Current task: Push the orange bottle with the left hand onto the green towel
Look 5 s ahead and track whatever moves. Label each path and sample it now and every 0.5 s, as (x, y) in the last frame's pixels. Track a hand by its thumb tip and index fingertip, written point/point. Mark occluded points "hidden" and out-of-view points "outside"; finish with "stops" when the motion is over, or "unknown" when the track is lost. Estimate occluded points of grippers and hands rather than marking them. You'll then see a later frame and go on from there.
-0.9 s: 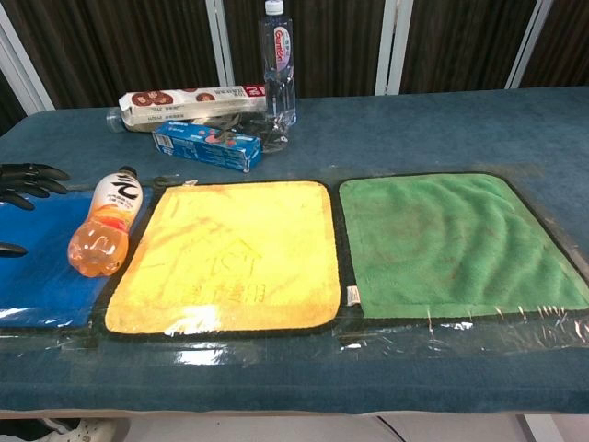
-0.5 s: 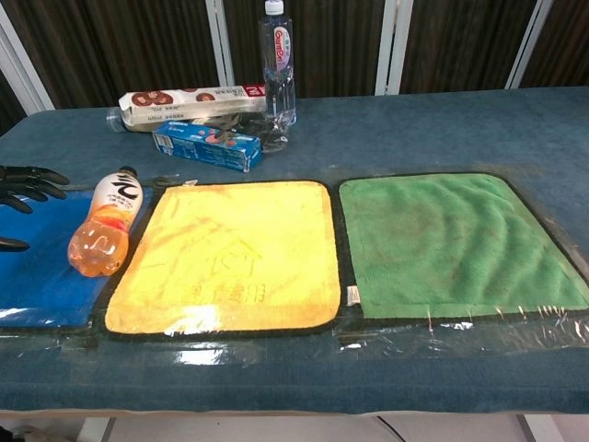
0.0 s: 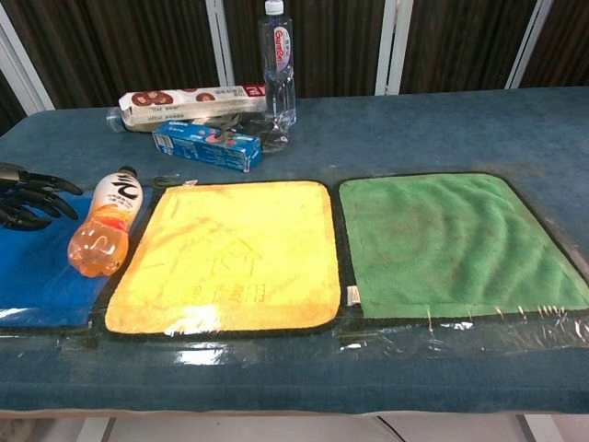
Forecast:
orange drink bottle: (107, 226) (112, 227) (126, 231) (109, 229) (144, 229) (180, 229) (192, 229) (202, 230) (216, 231) (237, 233) (256, 234)
black five-fingered robot hand: (50, 222)/(82, 192) (85, 211)/(109, 188) (98, 203)/(127, 181) (63, 232)/(100, 207) (89, 224)/(128, 202) (123, 207)/(165, 190) (139, 197)/(171, 181) (150, 196)/(186, 185) (165, 194)/(202, 187) (184, 192)/(221, 186) (202, 190)/(240, 186)

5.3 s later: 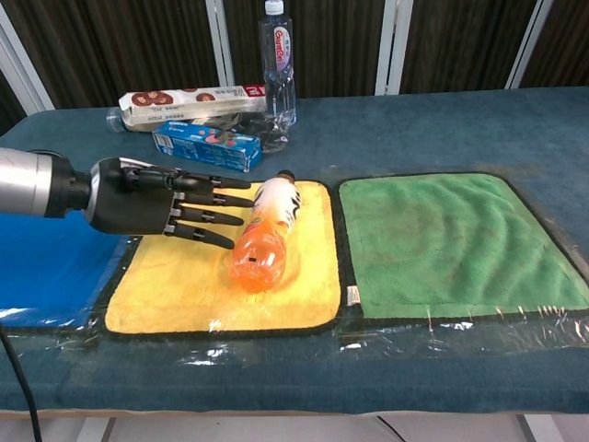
orange drink bottle: (267, 235) (285, 237) (306, 238) (327, 239) (354, 242) (372, 243) (395, 245) (420, 246) (448, 248) (459, 249) (458, 249)
black five-fingered robot hand: (213, 188)/(250, 185) (234, 182)/(272, 180) (252, 195)/(291, 187) (264, 221)/(304, 202) (290, 233)/(330, 211) (306, 238)/(347, 216) (330, 241)/(371, 222) (359, 240)/(399, 226) (388, 242)/(427, 231) (378, 220)/(418, 207) (215, 198)/(254, 159)

